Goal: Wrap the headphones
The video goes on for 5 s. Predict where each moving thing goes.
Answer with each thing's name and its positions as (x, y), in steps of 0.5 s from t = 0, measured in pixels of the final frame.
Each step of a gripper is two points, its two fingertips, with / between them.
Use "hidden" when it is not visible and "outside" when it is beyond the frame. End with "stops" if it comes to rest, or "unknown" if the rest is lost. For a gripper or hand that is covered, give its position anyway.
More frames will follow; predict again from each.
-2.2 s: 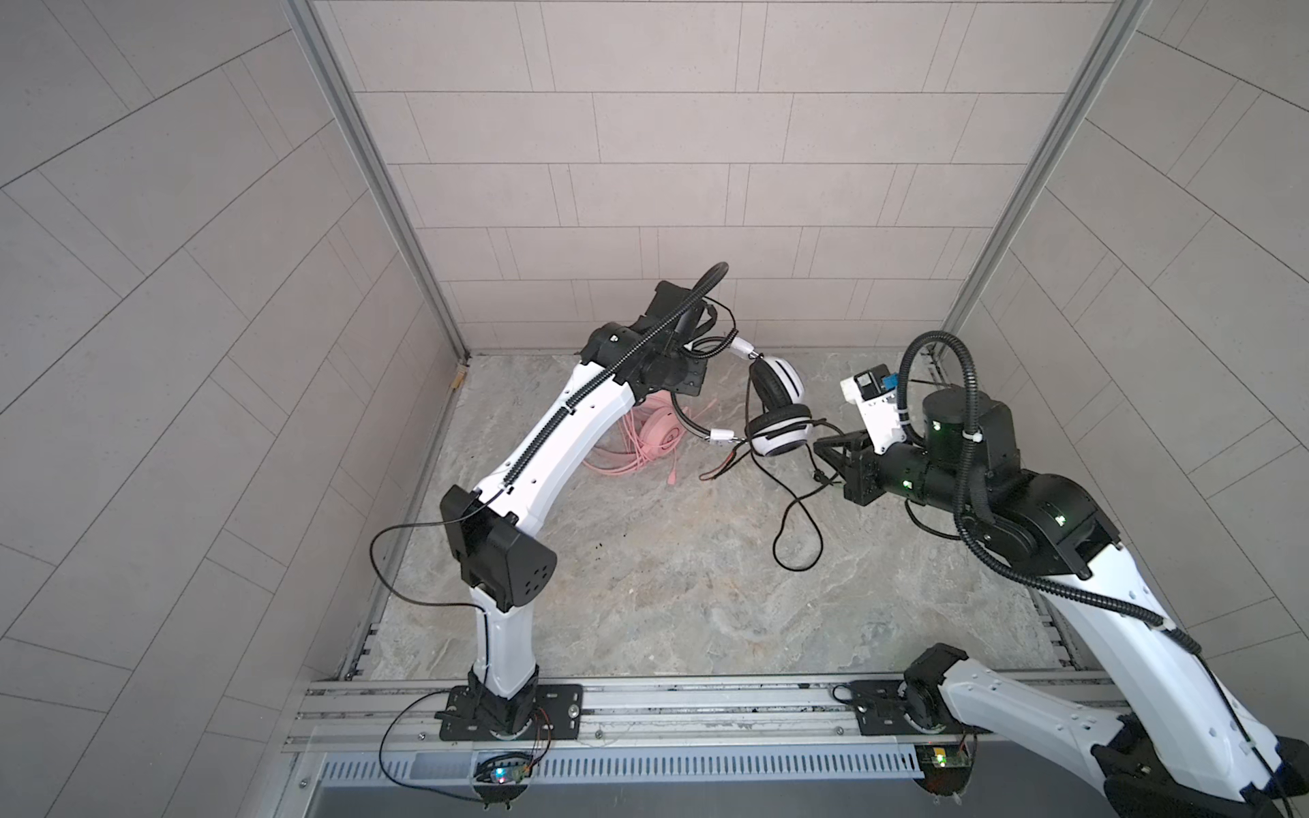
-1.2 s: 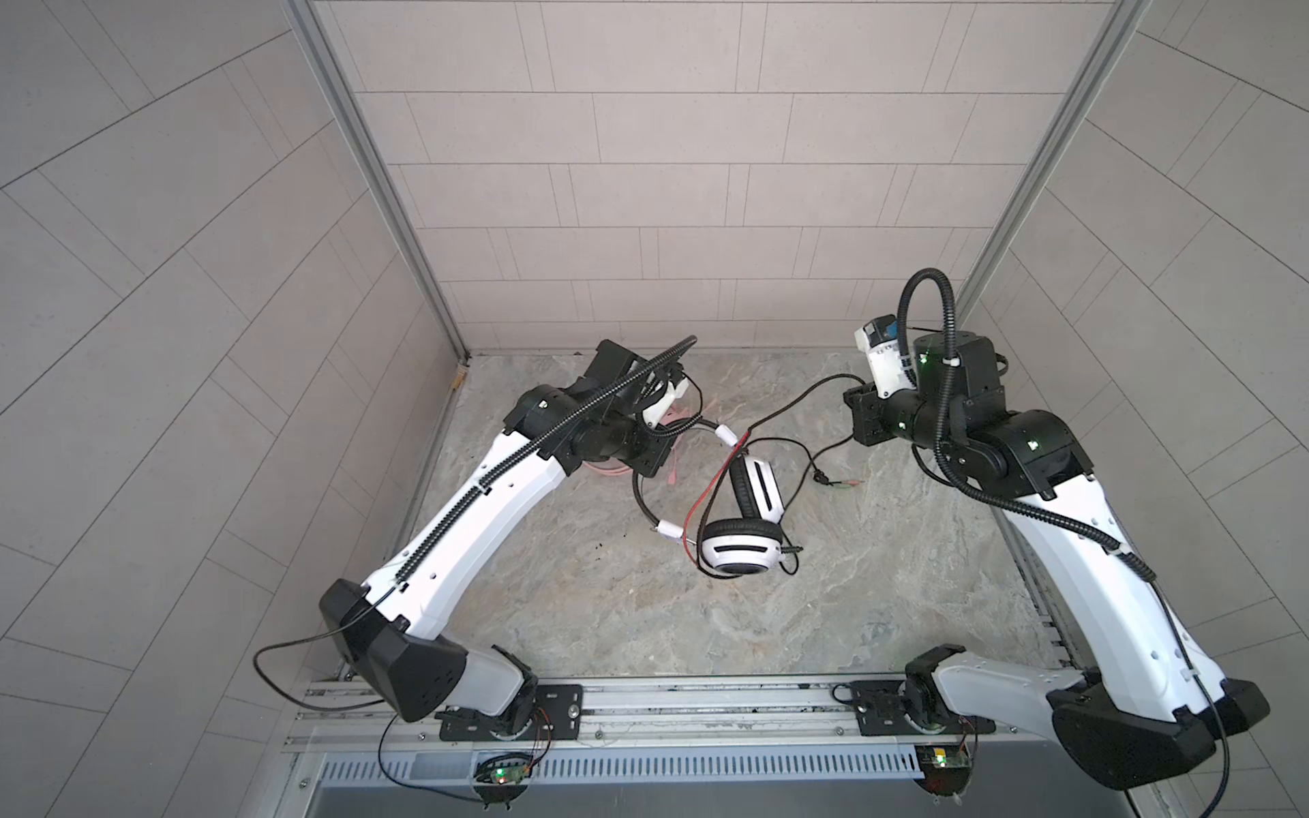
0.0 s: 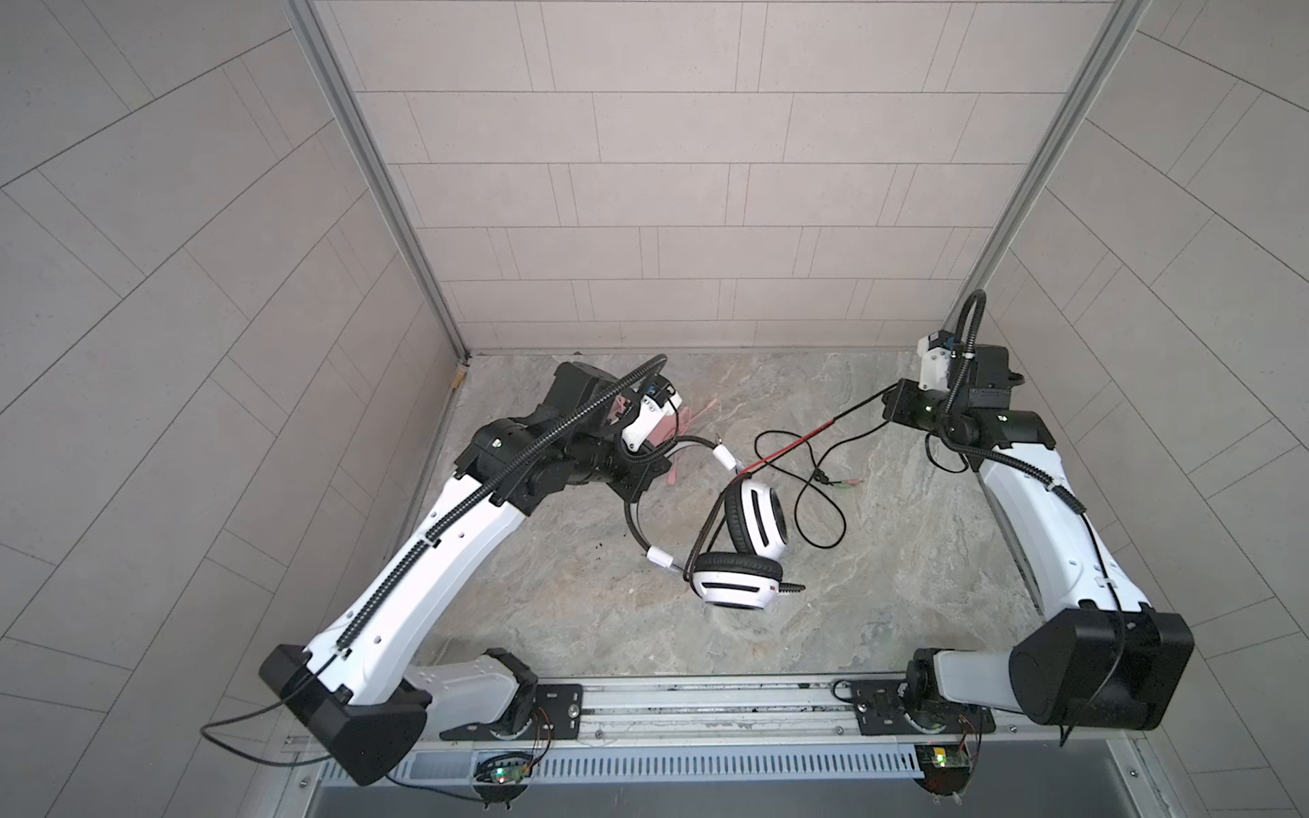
black and white wired headphones: (726, 532) (724, 456) (722, 380) (684, 332) (675, 379) (722, 469) (734, 522) (725, 535) (718, 585) (753, 556) (752, 535)
left gripper: (663, 462)/(654, 472) (658, 414)/(651, 424) (652, 366)/(648, 376) (614, 359)/(610, 369) (605, 378)/(596, 386) (646, 432)/(636, 440) (662, 461)/(652, 469) (659, 466)/(651, 474) (677, 489)/(671, 499) (701, 476)/(695, 487) (706, 454)/(701, 464)
right gripper: (886, 391)/(886, 399) (834, 430)/(836, 439) (783, 470)/(785, 479) (737, 484)/(740, 493) (730, 501)/(732, 509) (771, 470)/(774, 479) (786, 453)/(788, 461) (809, 448)/(810, 456) (828, 436)/(830, 444) (781, 472)/(783, 481) (782, 481)/(785, 489)

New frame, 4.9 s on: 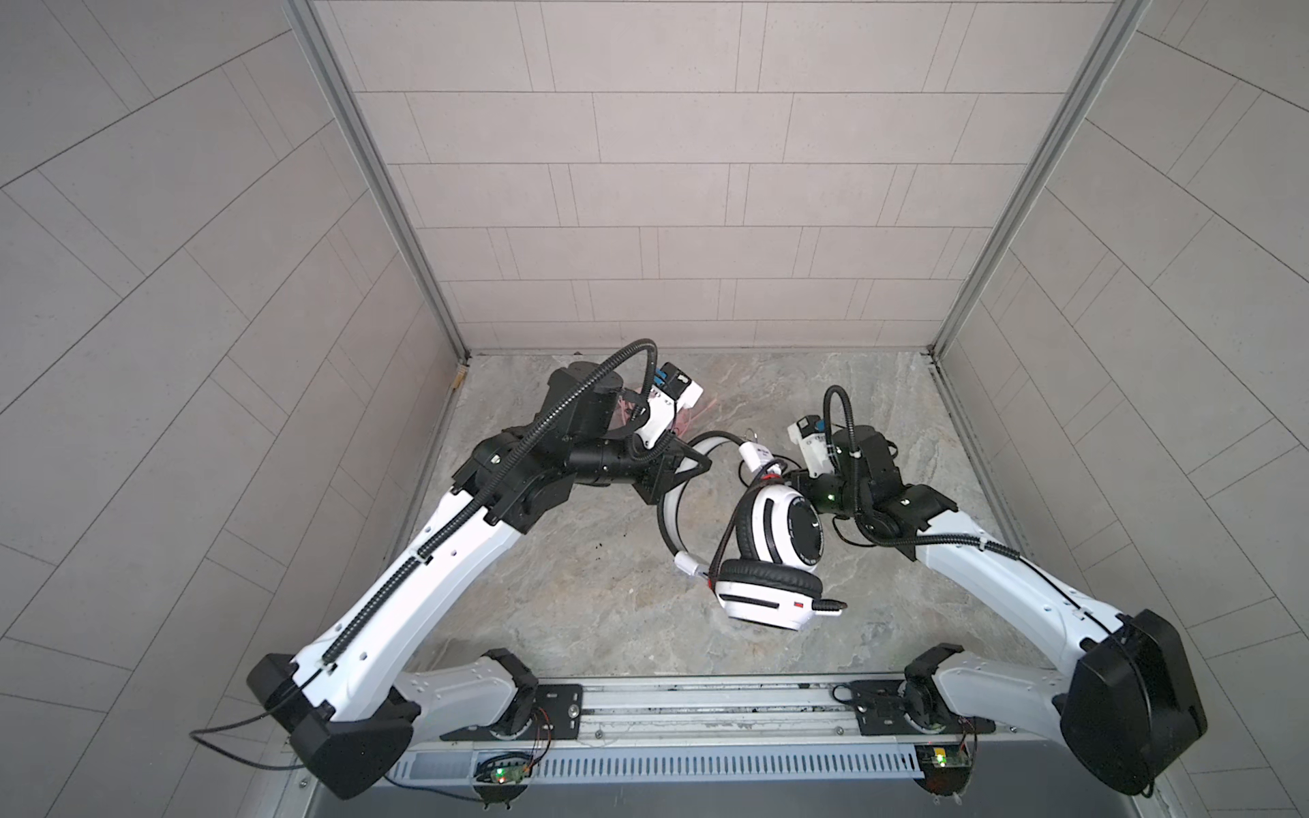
black and white wired headphones: (753, 542) (749, 505) (745, 463) (721, 396) (677, 350) (615, 337) (596, 356) (614, 394) (675, 454) (704, 513) (719, 530)
left gripper: (710, 460)/(704, 470) (693, 429)/(689, 440) (686, 404)/(681, 414) (654, 365)/(650, 375) (606, 354)/(603, 364) (555, 357)/(548, 367) (534, 367)/(525, 375) (554, 396)/(543, 402) (612, 431)/(601, 438) (642, 458)/(632, 466) (666, 458)/(661, 468)
right gripper: (783, 479)/(785, 487) (779, 489)/(781, 497) (752, 489)/(754, 497) (717, 498)/(719, 506) (720, 528)/(722, 536) (722, 535)/(724, 544) (724, 528)/(726, 536) (723, 494)/(725, 502) (728, 450)/(730, 458) (757, 417)/(759, 425) (765, 430)/(767, 438)

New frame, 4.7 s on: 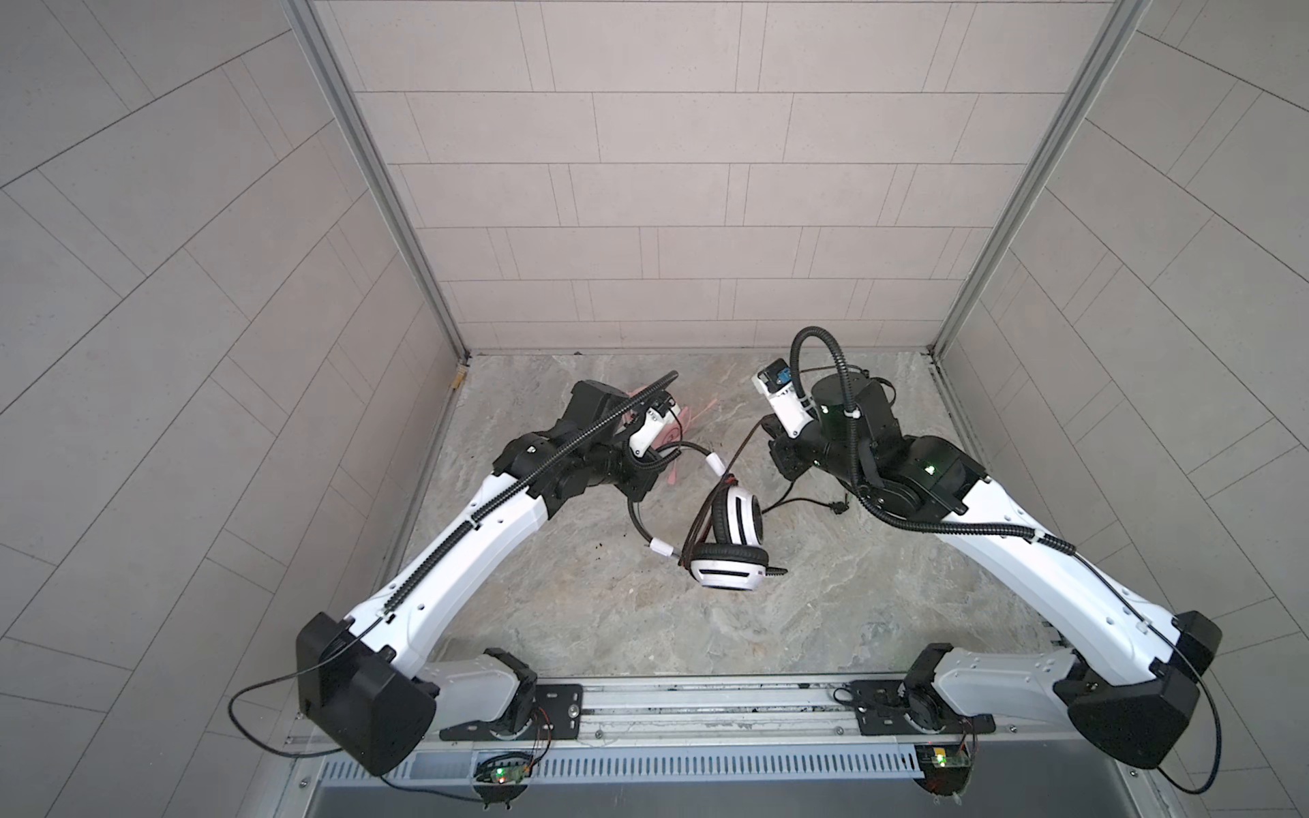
black and white wired headphones: (714, 526) (722, 534) (733, 515) (742, 497) (743, 457) (736, 389) (676, 329) (615, 311) (612, 337) (655, 417) (700, 493)
left gripper: (657, 462)/(648, 470) (673, 456)/(669, 466) (689, 435)/(685, 445) (703, 414)/(700, 424) (694, 377)/(692, 387) (668, 333)/(666, 344) (601, 319)/(598, 330) (549, 324)/(543, 334) (552, 346)/(544, 354) (598, 401)/(589, 408) (642, 449)/(631, 456)
right gripper: (763, 419)/(765, 427) (767, 438)/(769, 446) (759, 438)/(761, 446) (750, 438)/(752, 446) (735, 462)/(737, 471) (718, 498)/(720, 506) (713, 520)/(715, 528) (731, 536)/(733, 544) (738, 524)/(740, 532) (761, 479)/(761, 487) (784, 445)/(784, 453)

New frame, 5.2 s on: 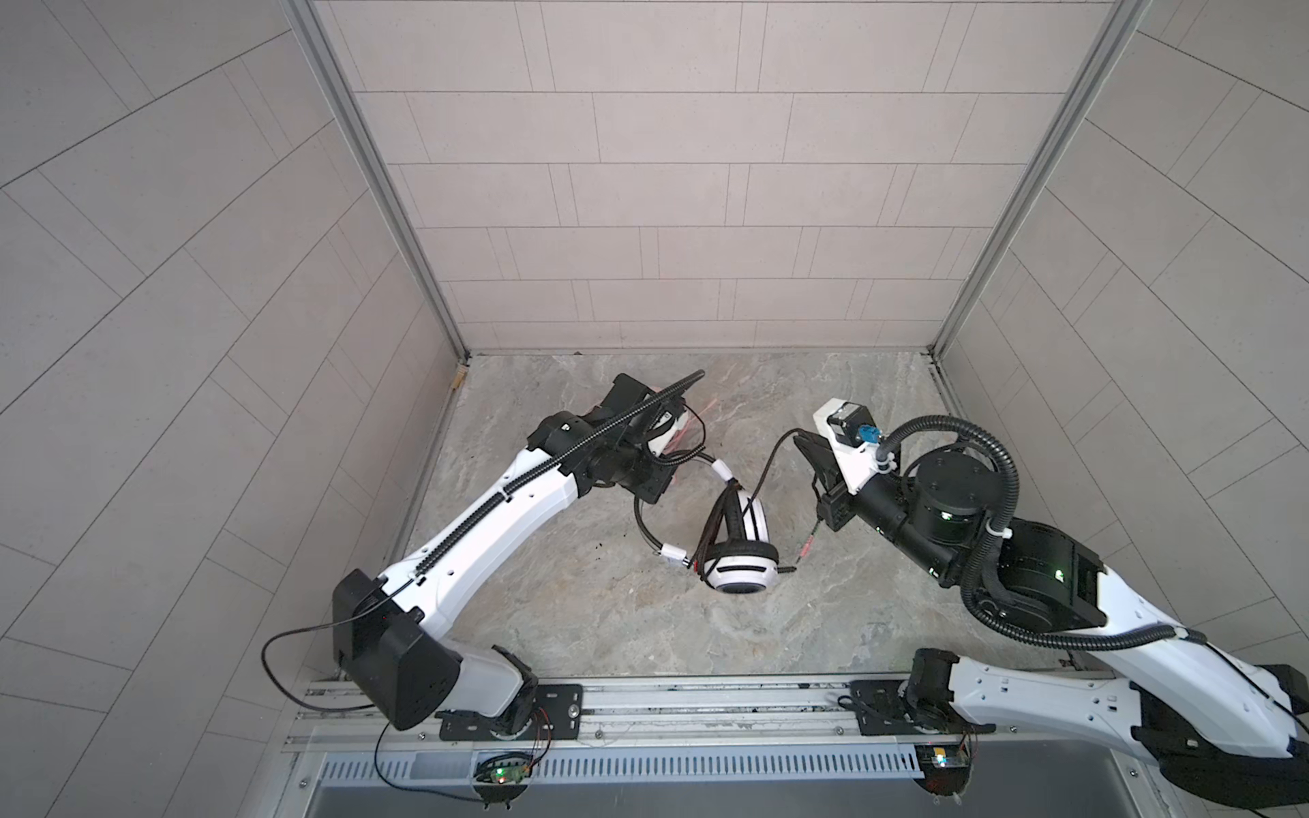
black and white wired headphones: (722, 528) (732, 577) (754, 537) (778, 498) (776, 460) (723, 403) (639, 404) (600, 388) (611, 404) (640, 390) (651, 389)
left gripper: (661, 468)/(650, 476) (689, 489)/(683, 499) (689, 456)/(685, 467) (714, 428)/(712, 439) (708, 394)/(706, 404) (627, 385)/(625, 395) (558, 417)/(548, 425) (528, 420)/(518, 428) (537, 426)/(527, 434) (552, 402)/(544, 410) (558, 395)/(550, 403)
right gripper: (796, 434)/(796, 442) (802, 436)/(802, 444) (776, 461)/(778, 469) (757, 460)/(759, 469) (722, 464)/(724, 472) (719, 488)/(721, 496) (727, 504)/(729, 512) (703, 514)/(707, 524) (691, 516)/(695, 527) (691, 501)/(697, 513) (652, 479)/(664, 495)

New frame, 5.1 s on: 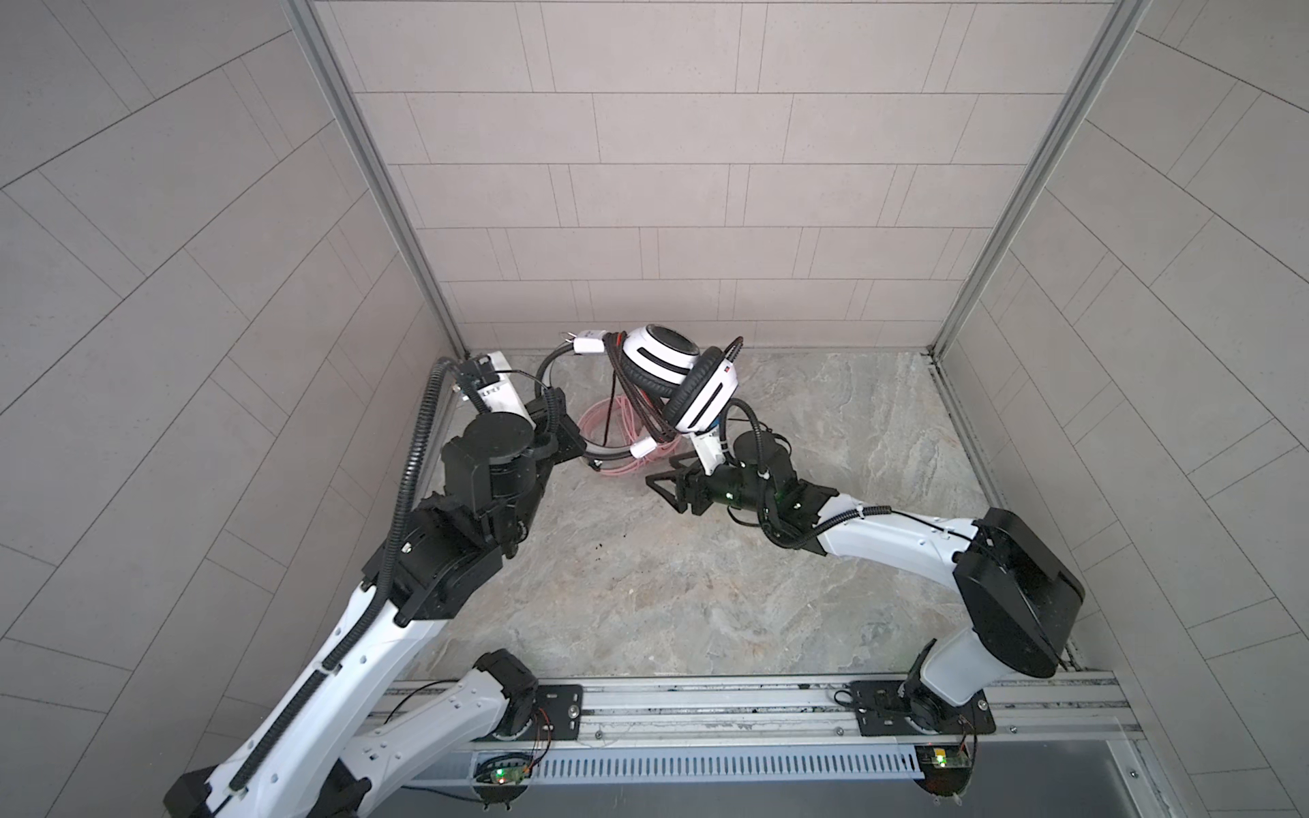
black and white wired headphones: (652, 389) (659, 395) (651, 402) (645, 407) (663, 445) (679, 462) (694, 474) (710, 479) (728, 479) (751, 458) (779, 438)
left gripper: (558, 395)/(550, 403) (565, 397)/(556, 405) (564, 404)/(555, 412) (572, 416)/(562, 422) (595, 451)/(585, 457) (612, 466)/(602, 472) (628, 476)/(618, 483) (644, 479)/(634, 485) (661, 476)/(650, 483) (685, 454)/(675, 460) (726, 436)/(716, 440)
right gripper: (646, 476)/(659, 493) (638, 474)/(642, 483) (649, 503)/(651, 509) (657, 528)/(659, 534) (658, 473)/(660, 481) (668, 467)/(671, 474) (680, 472)/(684, 479) (692, 480)/(696, 486) (704, 489)/(708, 495) (740, 495)/(749, 505) (810, 519)/(816, 536)

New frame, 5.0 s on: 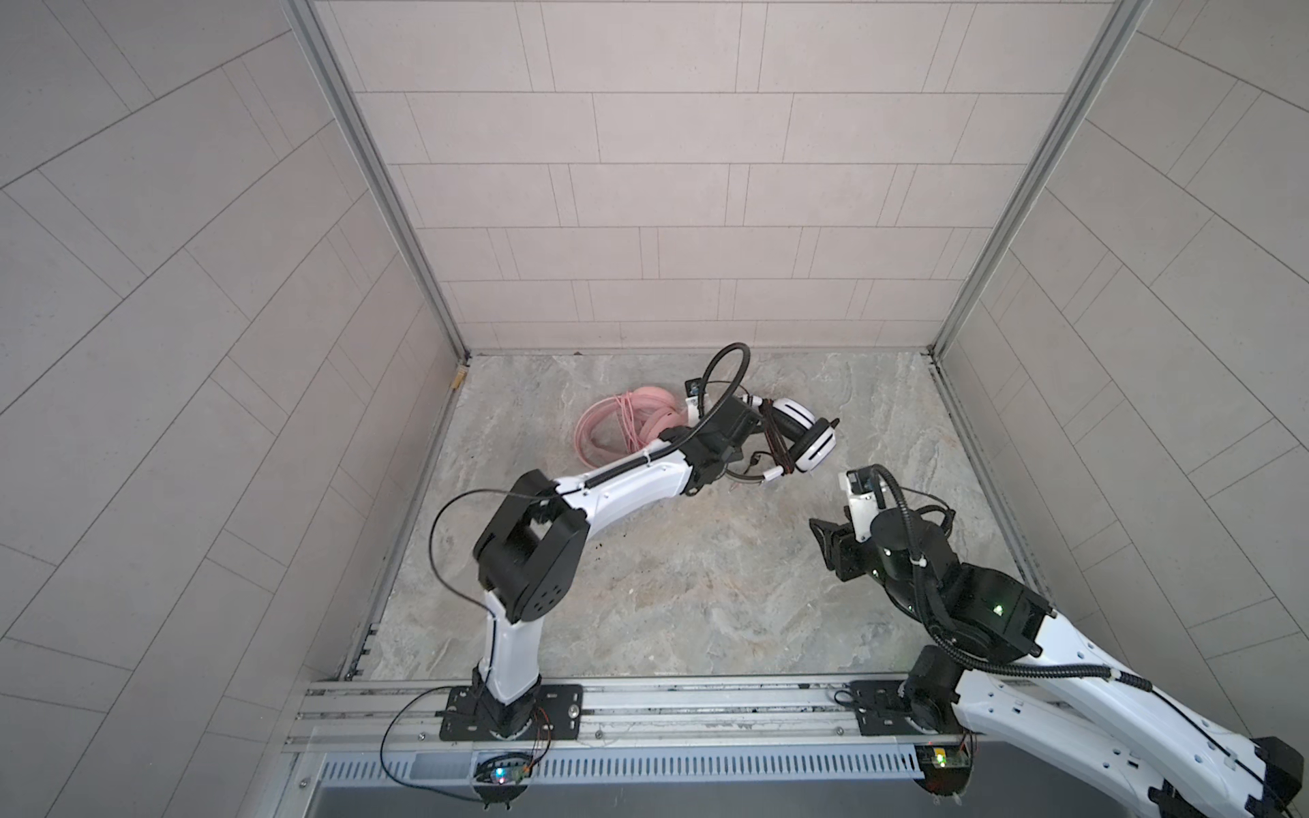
left gripper: (726, 436)/(716, 440) (749, 436)/(738, 438) (761, 431)/(734, 429) (715, 423)/(688, 418) (593, 459)/(566, 456) (549, 513)/(520, 514) (542, 510)/(512, 512) (544, 493)/(502, 495) (546, 476)/(493, 479) (555, 471)/(490, 475) (560, 468)/(489, 472)
right gripper: (810, 519)/(816, 536) (816, 528)/(824, 544) (820, 526)/(828, 542) (851, 498)/(854, 521) (879, 470)/(879, 497) (881, 475)/(896, 490) (868, 468)/(905, 471) (863, 465)/(907, 467) (857, 462)/(910, 462) stops

